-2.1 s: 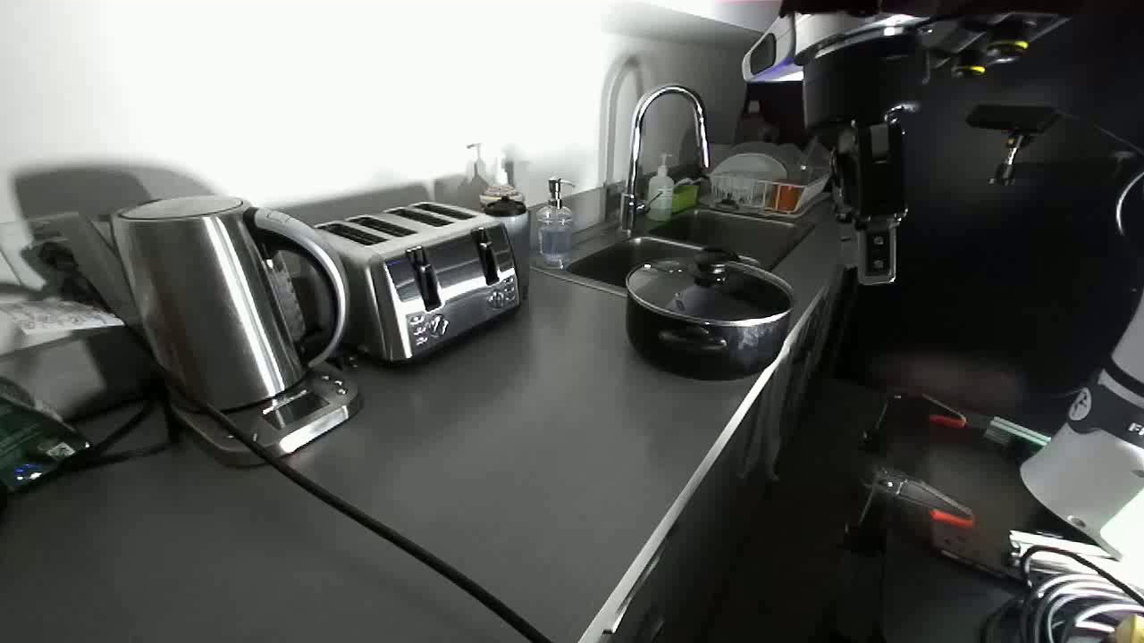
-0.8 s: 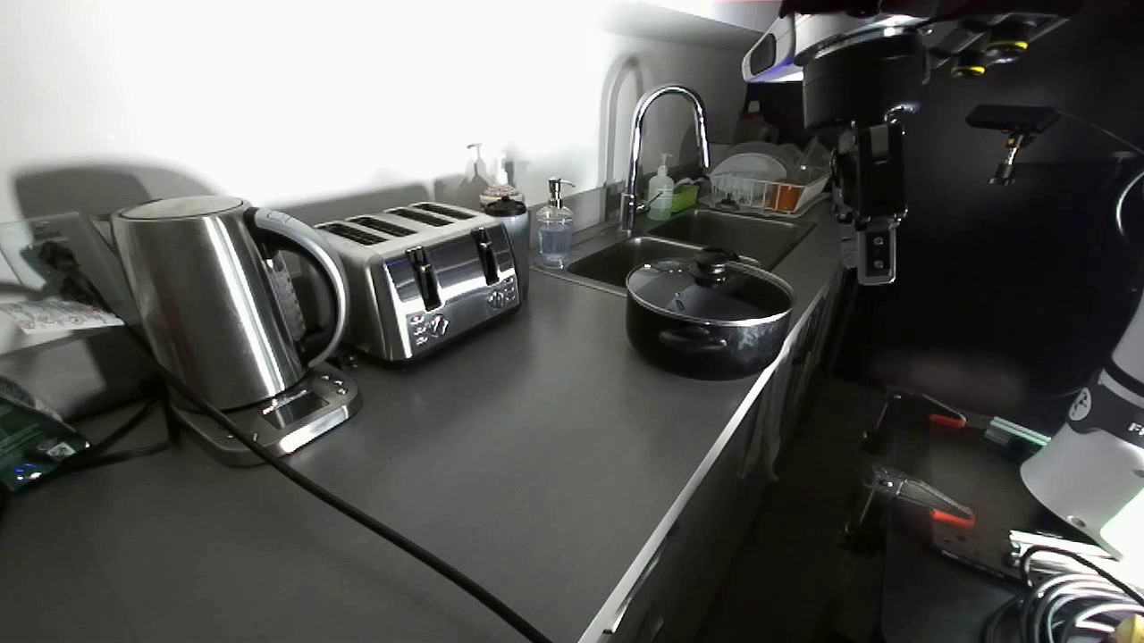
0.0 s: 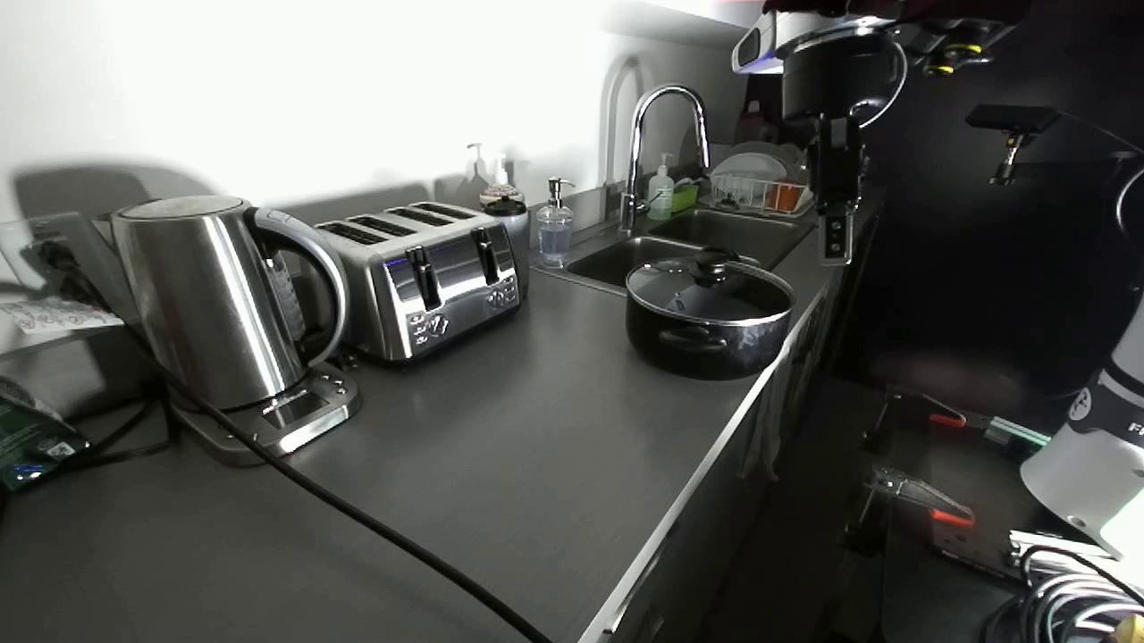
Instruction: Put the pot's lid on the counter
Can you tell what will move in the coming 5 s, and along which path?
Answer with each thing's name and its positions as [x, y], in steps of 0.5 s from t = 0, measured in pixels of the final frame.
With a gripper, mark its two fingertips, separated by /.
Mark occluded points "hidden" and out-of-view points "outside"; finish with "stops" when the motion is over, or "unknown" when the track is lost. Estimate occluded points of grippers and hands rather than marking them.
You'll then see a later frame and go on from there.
robot gripper: [835, 263]/[829, 250] [766, 247]/[781, 236] [726, 228]/[752, 220] [715, 214]/[747, 207] [709, 217]/[747, 209] [704, 233]/[748, 221] [703, 254]/[749, 239] [700, 266]/[747, 248] [694, 270]/[742, 252] [694, 274]/[730, 260] [695, 274]/[723, 263]

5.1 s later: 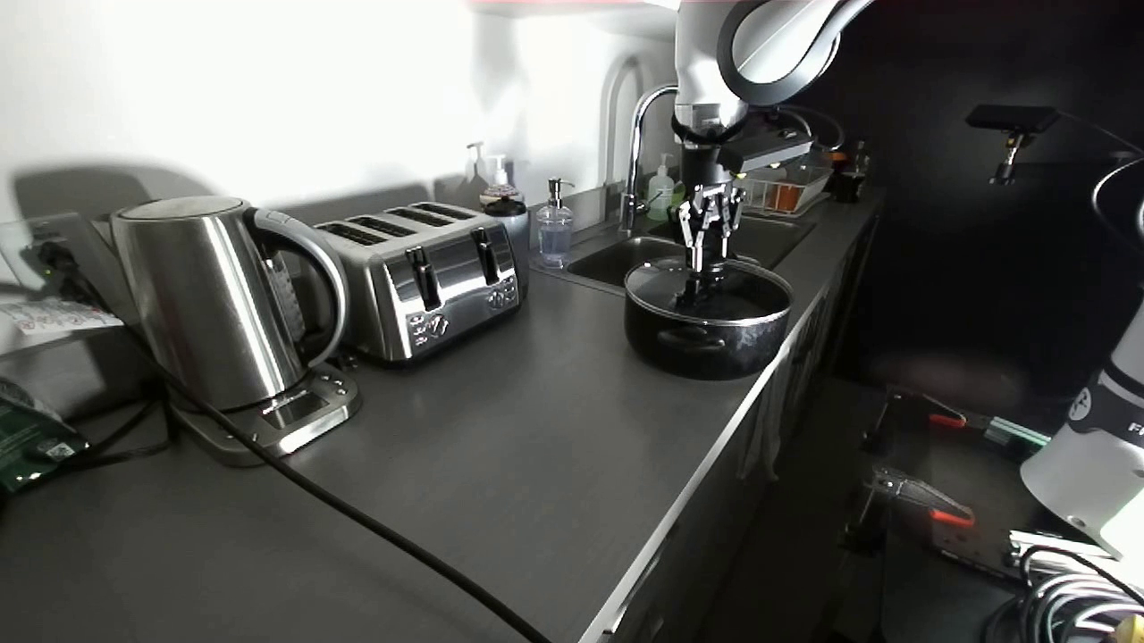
glass pot lid with black knob: [708, 289] [704, 286] [697, 264] [680, 273] [663, 282] [642, 297] [605, 338] [573, 376] [541, 413] [510, 451] [508, 462]
robot gripper: [695, 273]/[722, 263] [693, 268]/[720, 257] [688, 245]/[711, 234] [671, 252]/[694, 242] [654, 260]/[677, 249] [633, 273]/[656, 261] [598, 305]/[621, 291] [565, 346]/[589, 329] [532, 389]/[556, 370] [499, 431]/[524, 410] [498, 442]/[523, 421]

